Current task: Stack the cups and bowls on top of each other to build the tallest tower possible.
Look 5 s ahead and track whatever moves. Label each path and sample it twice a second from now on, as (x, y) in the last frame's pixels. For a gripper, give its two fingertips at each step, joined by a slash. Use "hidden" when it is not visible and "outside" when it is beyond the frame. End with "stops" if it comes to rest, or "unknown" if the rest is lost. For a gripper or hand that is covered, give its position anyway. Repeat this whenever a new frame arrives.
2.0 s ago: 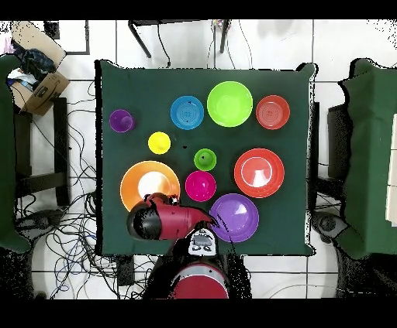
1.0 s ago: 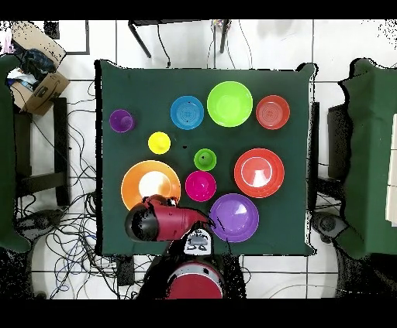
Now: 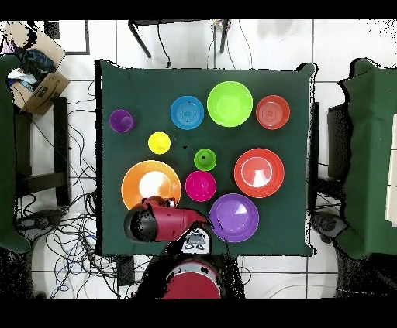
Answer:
gripper: (159, 198)/(171, 198) (160, 188)/(172, 189) (167, 182)/(179, 183) (171, 174)/(183, 175) (175, 168)/(188, 169) (182, 162)/(194, 164) (184, 160)/(196, 162) (184, 161)/(196, 163) (184, 163)/(196, 165) (186, 164)/(197, 166) (187, 163)/(199, 165)

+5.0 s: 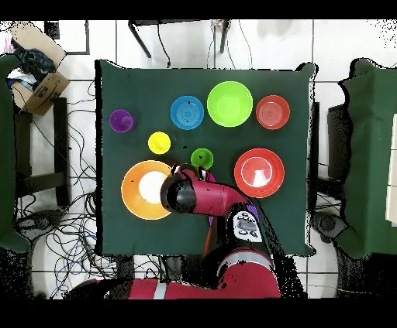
small green cup: (202, 159) (202, 159) (202, 159) (202, 159) (200, 161) (195, 162) (199, 162) (200, 162) (202, 166) (204, 168) (205, 169)
small pink bowl: (200, 186) (200, 186) (200, 186) (200, 186) (200, 186) (200, 186) (200, 187) (200, 187) (200, 193) (199, 196) hidden
gripper: (187, 163)/(199, 165) (187, 162)/(199, 164) (186, 162)/(197, 164) (186, 162)/(197, 164) (182, 163)/(193, 165) (176, 166)/(188, 167) (179, 165)/(191, 165) (182, 164)/(193, 165) (183, 167)/(195, 168) (195, 170)/(195, 170) (195, 169)/(195, 169)

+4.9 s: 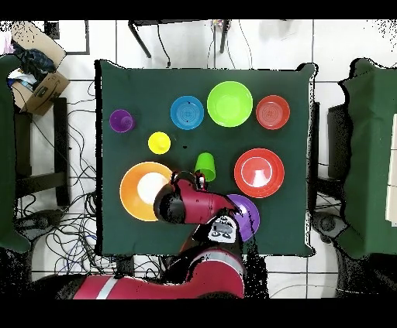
small green cup: (205, 167) (198, 185) hidden (174, 197) (162, 190) hidden hidden hidden hidden hidden hidden
gripper: (195, 169)/(195, 169) (191, 182)/(191, 182) (176, 205)/(176, 205) (165, 193)/(165, 193) (150, 182)/(150, 182) (142, 186)/(142, 186) (146, 196)/(146, 196) (151, 202)/(151, 202) stops

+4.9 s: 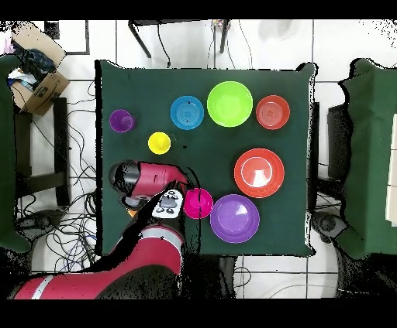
gripper: (151, 201)/(151, 201) (151, 200)/(151, 200) (152, 199)/(154, 200) (154, 190)/(165, 193) (159, 186)/(169, 189) (160, 184)/(171, 187) (157, 180)/(168, 184) (157, 182)/(168, 185) (157, 184)/(168, 187) (150, 183)/(162, 186) (144, 179)/(156, 182)

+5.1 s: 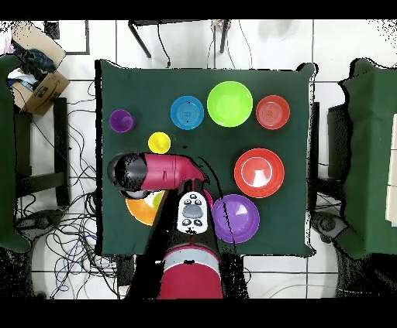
gripper: (144, 178)/(156, 181) (137, 161)/(149, 163) (131, 134)/(143, 137) (138, 110)/(151, 112) (148, 105)/(160, 108) (151, 118)/(163, 120) (149, 118)/(161, 120) (146, 117)/(158, 119) (146, 121)/(158, 123) (145, 128)/(158, 130) (144, 130)/(156, 132)

